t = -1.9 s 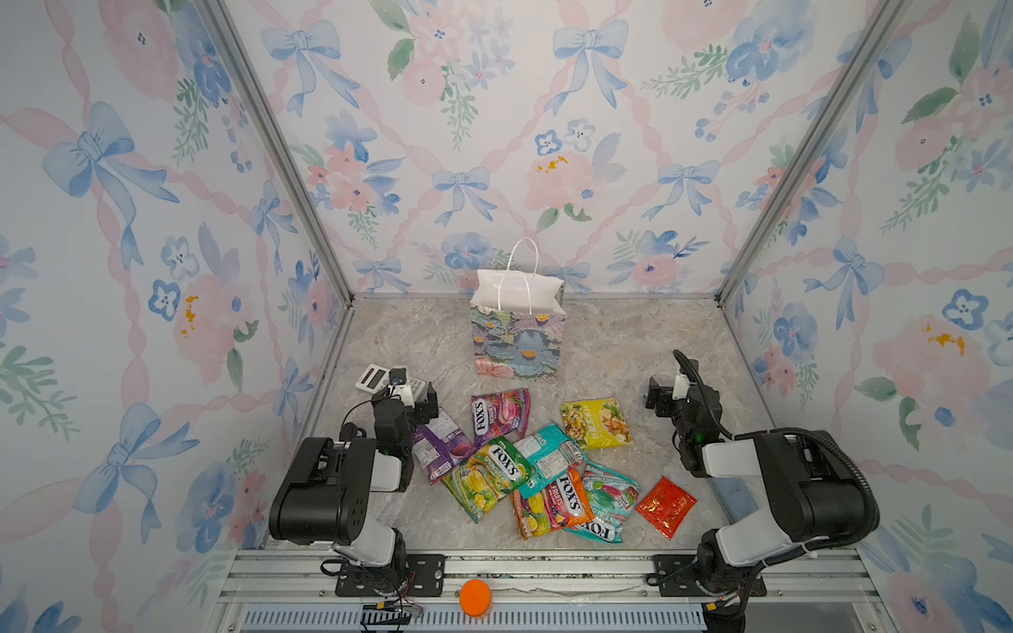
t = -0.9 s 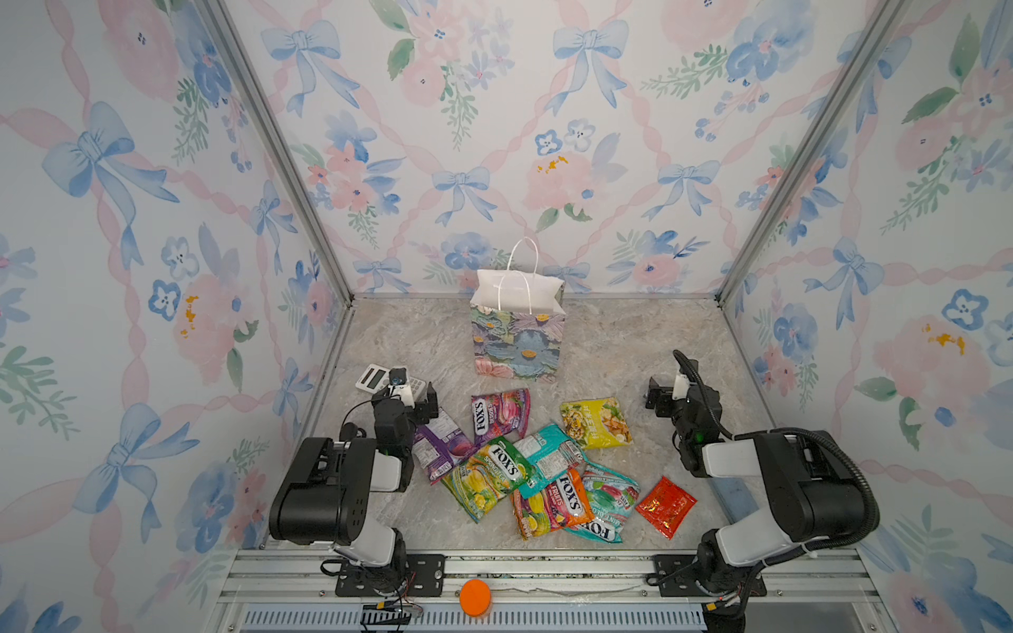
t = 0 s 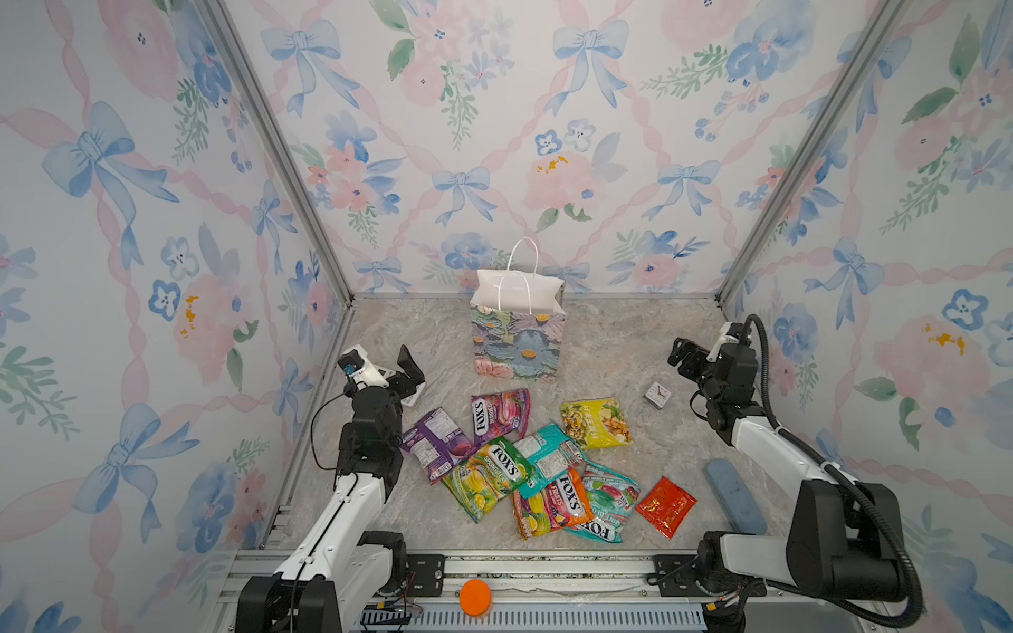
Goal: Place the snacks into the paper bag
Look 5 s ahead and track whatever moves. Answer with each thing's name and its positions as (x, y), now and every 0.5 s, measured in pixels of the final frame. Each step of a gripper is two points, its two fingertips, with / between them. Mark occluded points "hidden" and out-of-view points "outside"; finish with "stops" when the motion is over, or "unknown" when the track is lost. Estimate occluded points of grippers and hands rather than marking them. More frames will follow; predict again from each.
floral paper bag: (518, 323) (518, 323) (518, 323) (518, 323) (518, 323) (512, 323) (494, 329) (467, 339) stops
robot's left gripper: (367, 365)/(405, 347) (376, 333)/(413, 318) (432, 287)/(456, 282) (463, 284)/(483, 282) (472, 286)/(485, 285) (474, 285)/(474, 285) (451, 296)/(452, 296) (420, 336)/(421, 336) (399, 344)/(432, 336) (411, 285)/(448, 284) (410, 289)/(441, 288)
robot's right gripper: (676, 340)/(709, 357) (669, 345)/(704, 360) (638, 352)/(676, 358) (635, 361)/(673, 366) (633, 363)/(671, 367) (632, 364)/(671, 368) (628, 368)/(665, 371) (621, 370)/(658, 373) (612, 369)/(648, 371) stops

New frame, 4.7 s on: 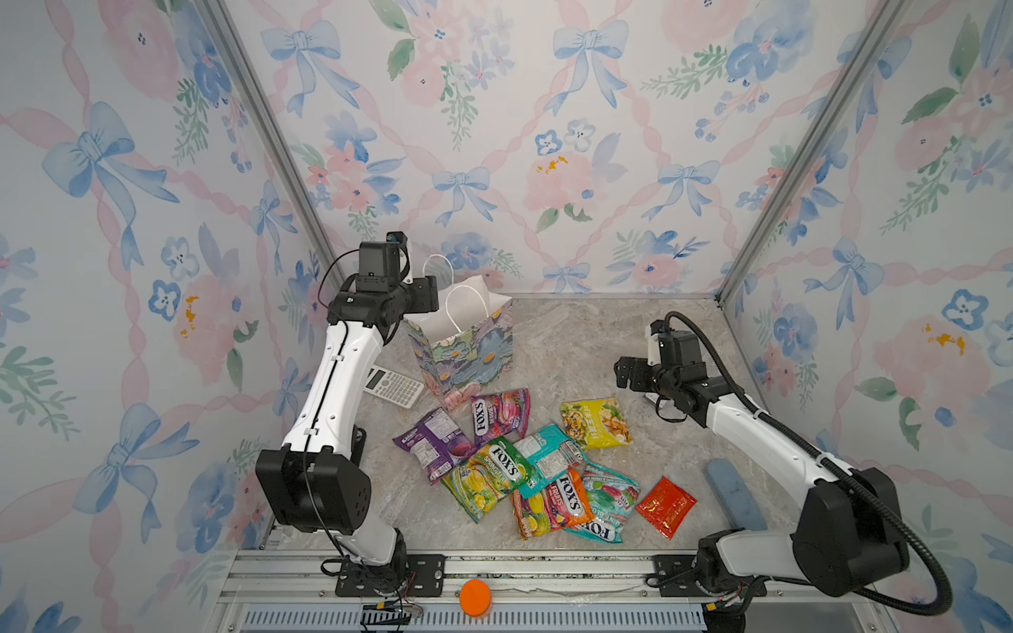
teal Fox's candy bag: (602, 500) (602, 500) (602, 500) (602, 500) (602, 500) (602, 500) (600, 497) (611, 447) (604, 382) (583, 306) (552, 251)
robot's left gripper: (403, 291)/(437, 289) (413, 298)/(442, 298) (423, 304)/(433, 304) (432, 307)/(432, 307) (433, 308)/(434, 308) (435, 308)/(436, 308) (435, 308)/(436, 308) (437, 308)/(437, 308) (439, 306)/(440, 306) stops
robot's right gripper: (615, 367)/(651, 370) (612, 363)/(649, 366) (596, 370)/(631, 371) (580, 423)/(613, 423) (614, 480)/(647, 487) (610, 500)/(633, 509) (619, 490)/(620, 490) (631, 442)/(631, 442) (622, 374)/(622, 374) (600, 299)/(601, 299) (571, 242)/(572, 242)

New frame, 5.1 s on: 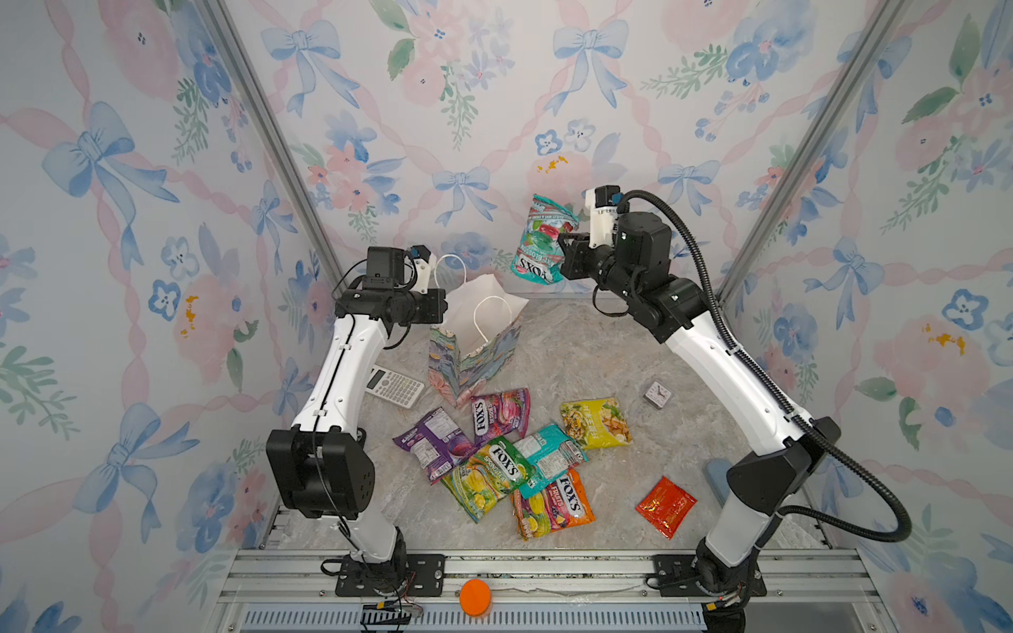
teal Fox's candy bag: (544, 241) (500, 247) (492, 258) (484, 268) (491, 283) (490, 286) (475, 299) (478, 307) (483, 309) hidden hidden
robot's right gripper: (559, 237)/(560, 237) (511, 244)/(512, 244) (504, 251)/(504, 251) (491, 259)/(491, 259) (499, 280)/(500, 279) (502, 280)/(503, 279) (484, 288)/(485, 288) (487, 298)/(488, 298) (492, 302)/(493, 302) (484, 307)/(500, 307) (480, 291)/(514, 289)

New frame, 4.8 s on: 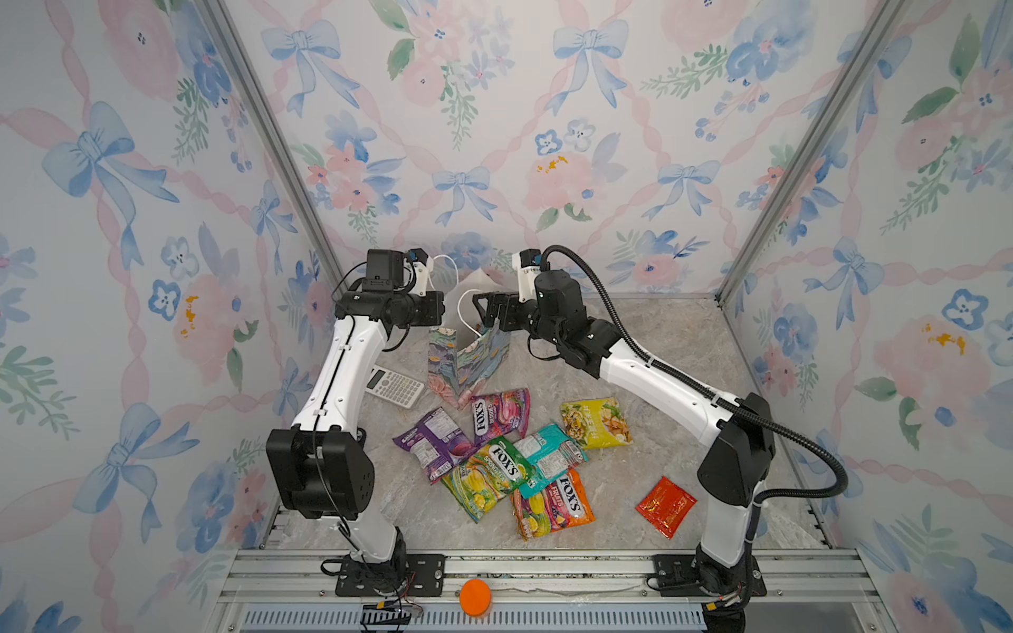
orange Fox's candy bag: (552, 503) (552, 503) (552, 503) (552, 503) (552, 503) (552, 503) (563, 496) (585, 472) (601, 437) (583, 371) (557, 309)
robot's right gripper: (475, 298)/(508, 296) (521, 275)/(555, 275) (562, 375)/(597, 374) (580, 477)/(613, 478) (578, 504)/(602, 509) (568, 509)/(584, 512) (580, 500)/(582, 501) (608, 470)/(610, 470) (614, 444)/(617, 444) (595, 380)/(597, 379) (571, 305)/(573, 305)

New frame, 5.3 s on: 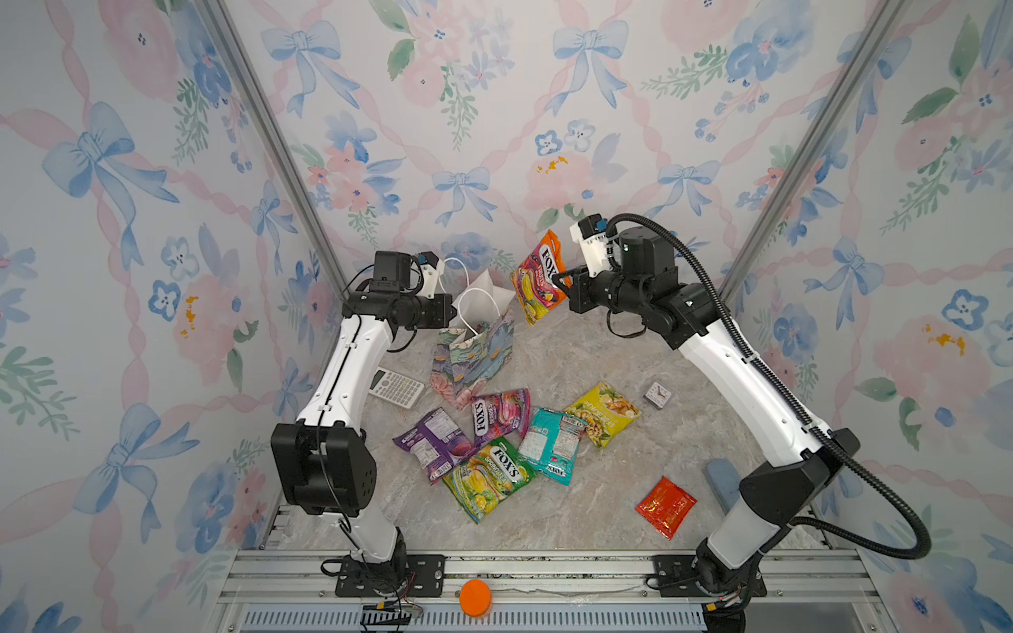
orange Fox's candy bag: (538, 279) (519, 254) (502, 275) (510, 285) (514, 294) (509, 302) (497, 309) (486, 316) (485, 323) (491, 337) (490, 329)
robot's right gripper: (556, 277)/(558, 276) (530, 247)/(532, 246) (511, 277)/(513, 276) (523, 284)/(525, 283) (528, 296)/(530, 294) (521, 302)/(523, 300) (496, 313)/(498, 311) (487, 315)/(489, 314) (488, 312)/(489, 311) (492, 300)/(517, 288) (531, 277)/(564, 269)

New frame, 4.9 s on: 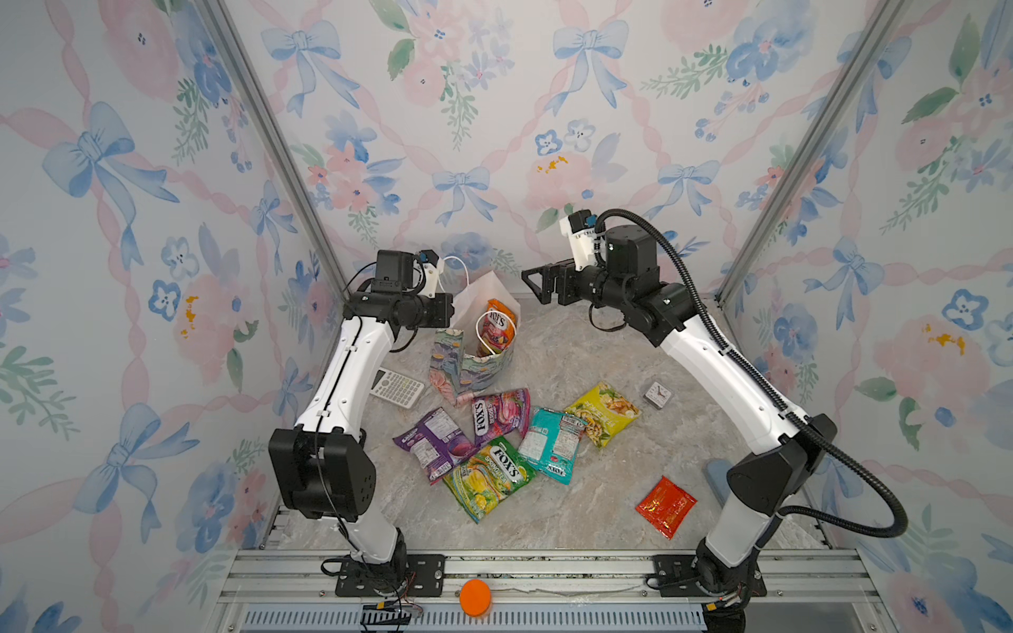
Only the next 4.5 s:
orange Fox's candy bag: (494, 331) (475, 324) stops
teal snack pouch with white label: (551, 445) (551, 445) (551, 445) (551, 445) (551, 445) (549, 445) (548, 443) (561, 426) (573, 407) (567, 366)
robot's left gripper: (453, 311)/(454, 311) (433, 311)/(433, 311) (432, 312)/(433, 311) (435, 312)/(436, 312) (437, 312)/(438, 312) (437, 312)/(438, 312) (438, 312)/(439, 312) (441, 312)/(441, 312) (444, 313)/(445, 313) (450, 314)/(451, 314)
robot's right gripper: (524, 275)/(556, 266) (557, 351)/(591, 347) (571, 431)/(603, 432) (572, 445)/(594, 447) (563, 446)/(583, 449) (561, 446)/(577, 449) (566, 446)/(567, 446) (577, 424)/(577, 424) (581, 401)/(581, 401) (576, 360)/(577, 360)

